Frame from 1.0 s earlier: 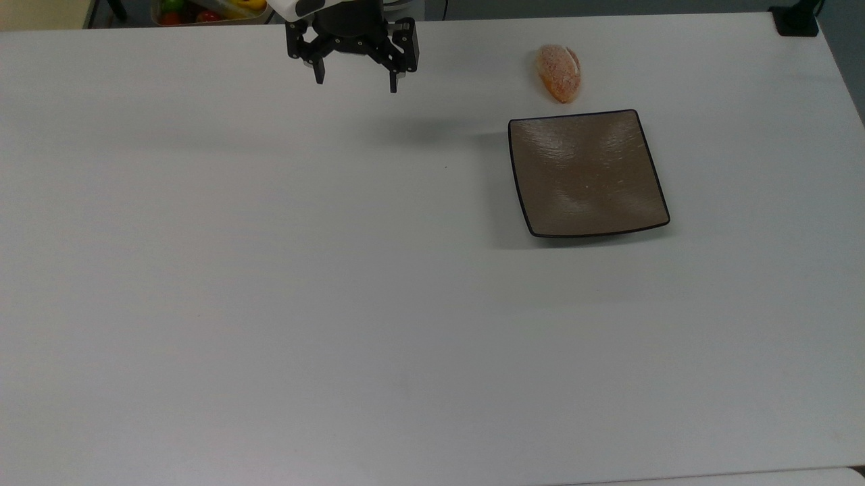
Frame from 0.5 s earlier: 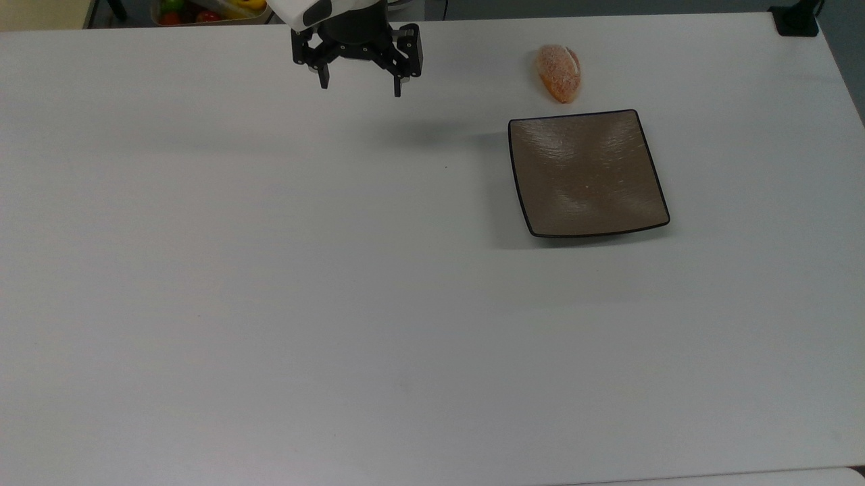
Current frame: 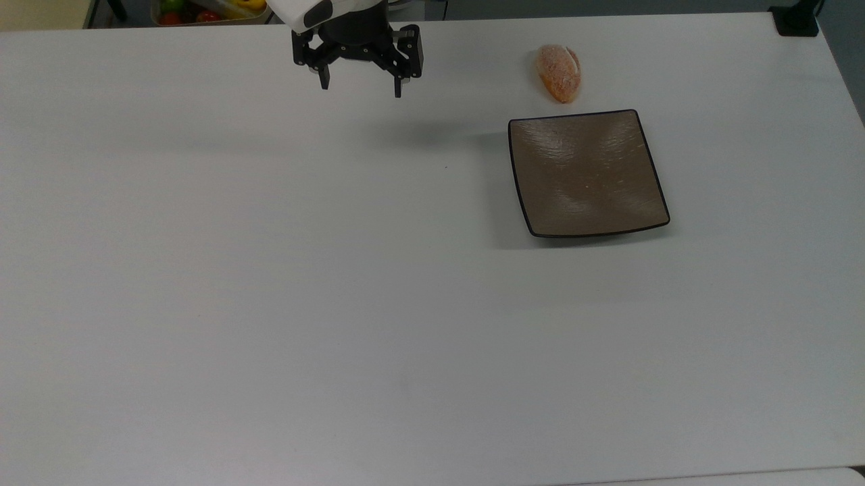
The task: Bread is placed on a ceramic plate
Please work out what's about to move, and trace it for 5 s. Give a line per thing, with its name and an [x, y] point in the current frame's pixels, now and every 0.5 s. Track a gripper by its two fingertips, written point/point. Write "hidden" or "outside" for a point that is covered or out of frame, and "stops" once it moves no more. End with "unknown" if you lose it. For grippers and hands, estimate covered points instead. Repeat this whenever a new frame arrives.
bread roll: [558, 73] [558, 73] [558, 73] [558, 73] [558, 73] [558, 73] [558, 73] [564, 73] [575, 85] [581, 118] [581, 160]
gripper: [328, 85]/[395, 92] [347, 78]/[414, 83] [418, 45]/[481, 42] [487, 30]/[544, 18] [524, 32]/[575, 17] [546, 53]/[593, 37] [546, 72]/[589, 59] [559, 71]/[578, 66] [576, 80]/[595, 78] [580, 114]/[601, 113] [568, 159]/[600, 162]

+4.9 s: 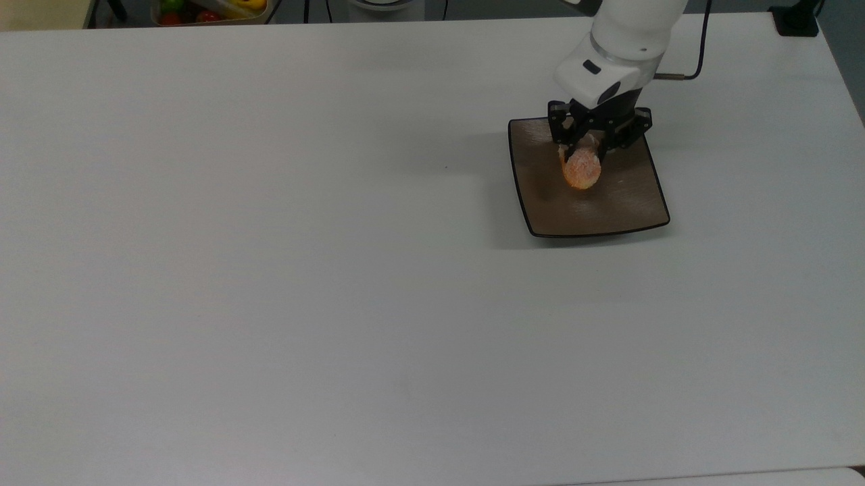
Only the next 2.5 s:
bread roll: [580, 157] [584, 177] stops
gripper: [572, 156]/[597, 158] [559, 155]/[618, 162] [549, 145]/[610, 152] [488, 99]/[548, 103] [402, 62]/[470, 69] [367, 74]/[437, 80]

